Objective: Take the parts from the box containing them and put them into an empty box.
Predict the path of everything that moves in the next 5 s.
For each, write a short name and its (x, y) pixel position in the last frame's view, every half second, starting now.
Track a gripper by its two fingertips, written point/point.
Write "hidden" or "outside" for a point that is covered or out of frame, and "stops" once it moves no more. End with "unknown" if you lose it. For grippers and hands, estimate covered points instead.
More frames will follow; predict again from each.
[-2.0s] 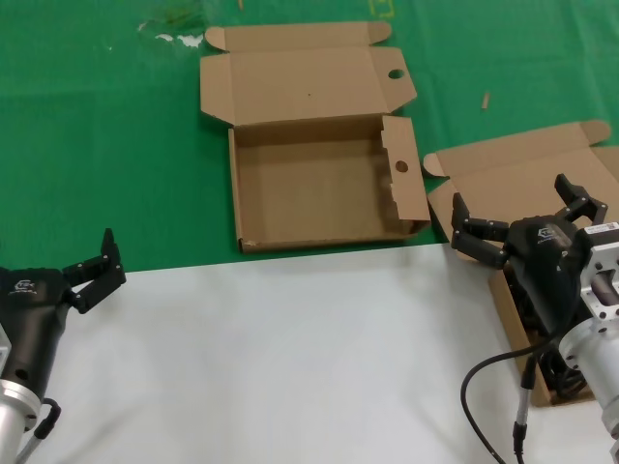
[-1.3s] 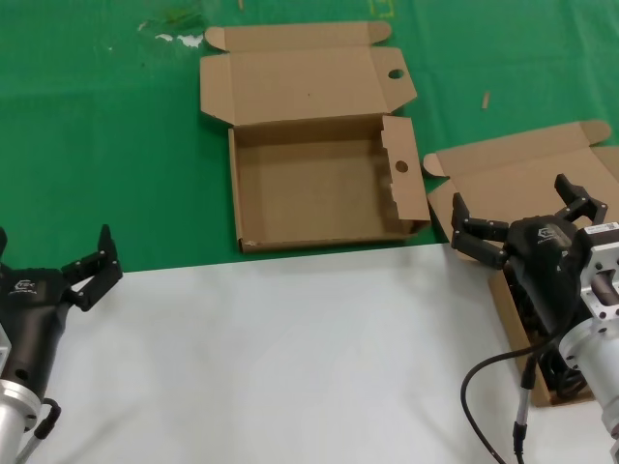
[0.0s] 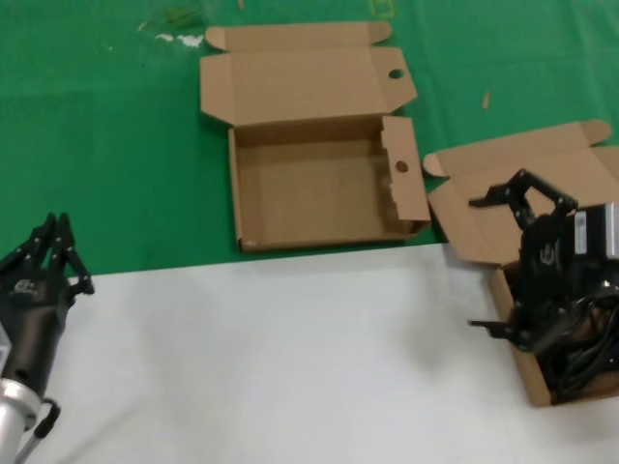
bundled black power cord: (590, 309) (590, 309) (590, 309) (589, 309) (589, 308) (567, 296) (460, 241) (354, 186) (331, 181) (325, 193) (325, 200)
robot's right gripper: (477, 329)/(477, 215) (615, 383)/(549, 285) (612, 359)/(547, 281) (587, 337)/(541, 280) (572, 329)/(552, 304) (566, 300)/(560, 291) (446, 230)/(442, 220) (318, 187)/(315, 177) (285, 182)/(283, 173) (273, 188)/(270, 168) (288, 181)/(290, 126)

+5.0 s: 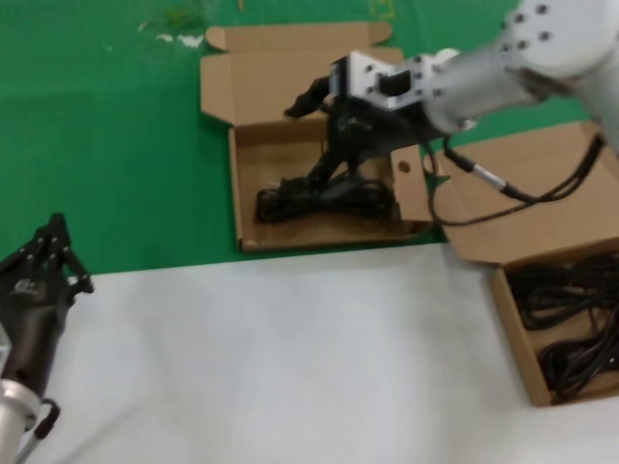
robot's left gripper: (47, 216)/(54, 216) (47, 216)/(54, 216) (43, 217)/(58, 217) (24, 220)/(74, 219) (5, 225)/(89, 224) outside/(100, 230) stops
robot's right gripper: (288, 181)/(290, 126) (291, 210)/(315, 124) (281, 206)/(320, 109) (281, 186)/(341, 97) (310, 168)/(388, 98) (365, 167)/(455, 120) (436, 189)/(533, 165) (458, 199)/(557, 182) stops

